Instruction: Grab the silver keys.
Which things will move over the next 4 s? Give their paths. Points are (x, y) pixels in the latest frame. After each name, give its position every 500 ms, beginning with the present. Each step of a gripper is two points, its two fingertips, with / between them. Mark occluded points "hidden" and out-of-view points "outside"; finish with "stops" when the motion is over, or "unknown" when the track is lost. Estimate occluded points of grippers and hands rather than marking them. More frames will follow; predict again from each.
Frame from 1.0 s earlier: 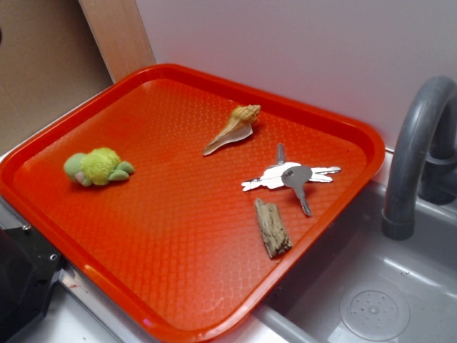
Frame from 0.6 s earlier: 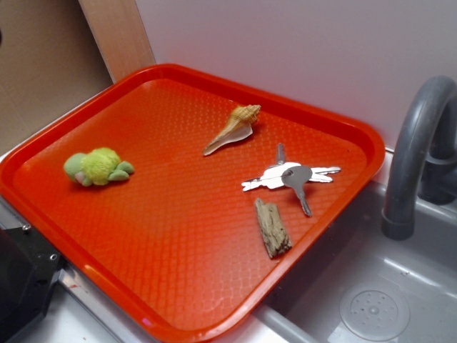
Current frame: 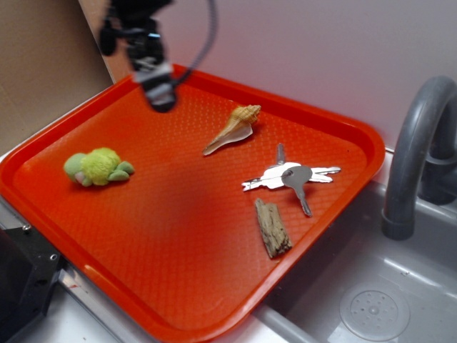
silver keys: (290, 177) (290, 177) (290, 177) (290, 176) (290, 175) (290, 174) (235, 139) (135, 70) (99, 50)
piece of driftwood: (273, 229) (273, 229) (273, 229) (272, 226) (268, 214) (265, 202) (264, 203) (268, 204) (268, 204)
black robot gripper: (164, 109)/(169, 96) (242, 160)/(247, 144) (254, 202)/(258, 183) (265, 227)/(269, 206) (260, 215)/(265, 199) (256, 203)/(261, 192) (199, 136)/(209, 127) (99, 34)/(113, 24) (61, 8)/(77, 1)

